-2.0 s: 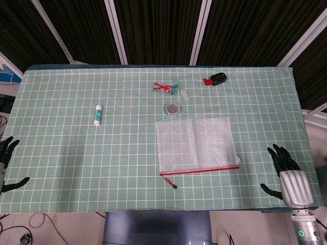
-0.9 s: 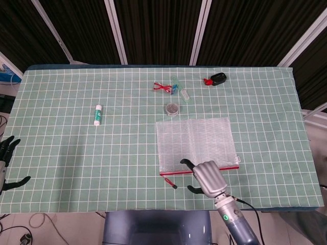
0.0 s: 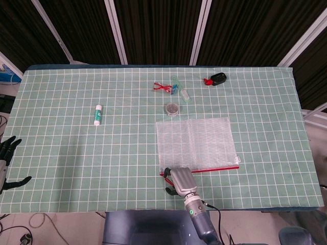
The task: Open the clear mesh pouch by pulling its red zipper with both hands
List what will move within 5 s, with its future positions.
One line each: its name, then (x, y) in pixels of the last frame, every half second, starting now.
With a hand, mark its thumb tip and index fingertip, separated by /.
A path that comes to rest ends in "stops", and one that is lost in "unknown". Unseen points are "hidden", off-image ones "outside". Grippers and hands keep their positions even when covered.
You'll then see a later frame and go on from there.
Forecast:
left robot hand: (32, 177)/(21, 139) (32, 177)/(22, 139) (32, 177)/(22, 139) (32, 177)/(22, 139) (32, 177)/(21, 139) (31, 177)/(21, 139) (32, 177)/(22, 139) (44, 168)/(37, 130) (78, 155)/(78, 120) (121, 150)/(128, 126) (144, 149)/(152, 134)
right robot hand: (166, 188)/(165, 177) (167, 186)/(167, 177) (169, 185)/(169, 178) (171, 183)/(171, 179) (172, 183)/(172, 179) (173, 182)/(173, 179) (173, 176)/(172, 172) (169, 162)/(169, 159) (165, 153)/(165, 150) (163, 151)/(162, 147) (164, 151)/(163, 147)

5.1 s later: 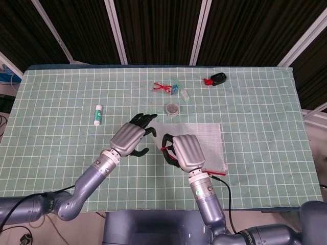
clear mesh pouch with red zipper: (191, 145) (192, 145) (192, 145) (192, 145) (193, 146) (190, 142) (184, 136) (179, 130) (179, 130) (180, 139) (183, 163)
left robot hand: (148, 149)/(155, 136) (160, 150)/(164, 143) (163, 149)/(166, 144) (165, 147)/(167, 144) (167, 144)/(168, 141) (167, 136)/(169, 132) (158, 125)/(159, 121) (141, 119)/(143, 115) (132, 120)/(134, 115) (126, 128)/(127, 115) (101, 147)/(102, 112)
right robot hand: (165, 151)/(163, 147) (167, 150)/(166, 146) (169, 149)/(168, 145) (172, 149)/(172, 146) (179, 151)/(179, 147) (186, 151)/(186, 148) (201, 148)/(201, 144) (224, 141)/(225, 137) (239, 138)/(239, 134) (244, 141)/(247, 131) (246, 156)/(261, 119)

